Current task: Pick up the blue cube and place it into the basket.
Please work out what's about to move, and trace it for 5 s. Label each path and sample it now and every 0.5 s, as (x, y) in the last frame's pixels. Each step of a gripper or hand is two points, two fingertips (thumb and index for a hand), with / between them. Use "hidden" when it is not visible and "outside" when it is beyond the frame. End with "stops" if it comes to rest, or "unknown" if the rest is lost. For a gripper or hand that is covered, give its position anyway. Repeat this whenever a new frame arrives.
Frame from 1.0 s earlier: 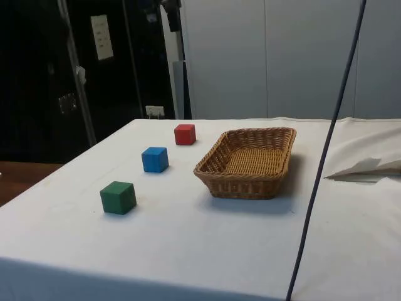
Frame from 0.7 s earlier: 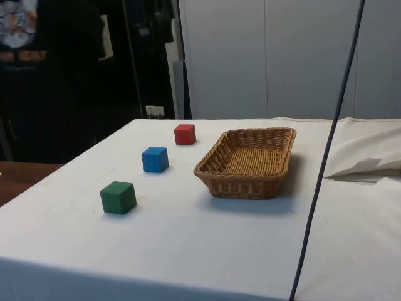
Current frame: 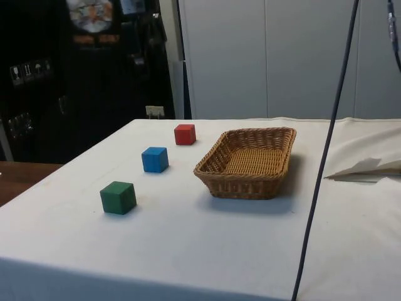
blue cube: (155, 159) (155, 159) (155, 159) (155, 159) (155, 159) (155, 159) (155, 159) (155, 159) (155, 159) (154, 143) (168, 128)
robot gripper: (143, 79)/(159, 66) (139, 98)/(155, 83) (142, 115)/(157, 100) (143, 123)/(157, 108) (144, 132)/(158, 116) (143, 147)/(157, 132) (145, 162)/(160, 147) (146, 164)/(159, 149) (149, 164)/(157, 152) (148, 147)/(157, 136) (162, 131)/(171, 121)
human hand: outside (69, 50)/(71, 60) (97, 85)/(105, 95) outside outside outside outside outside outside outside outside

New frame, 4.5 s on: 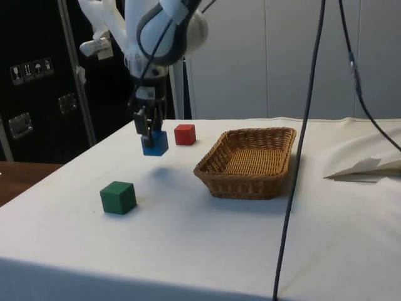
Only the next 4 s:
blue cube: (154, 143) (168, 128) (181, 112) (200, 107) (222, 112) (239, 126) (252, 141) (251, 151) (252, 153)
robot gripper: (148, 147)/(157, 136) (162, 131)/(171, 121) (175, 115)/(184, 106) (196, 109)/(204, 101) (219, 115)/(225, 107) (236, 130)/(241, 120) (249, 145)/(253, 135) (248, 154)/(253, 144) (248, 155)/(253, 144)

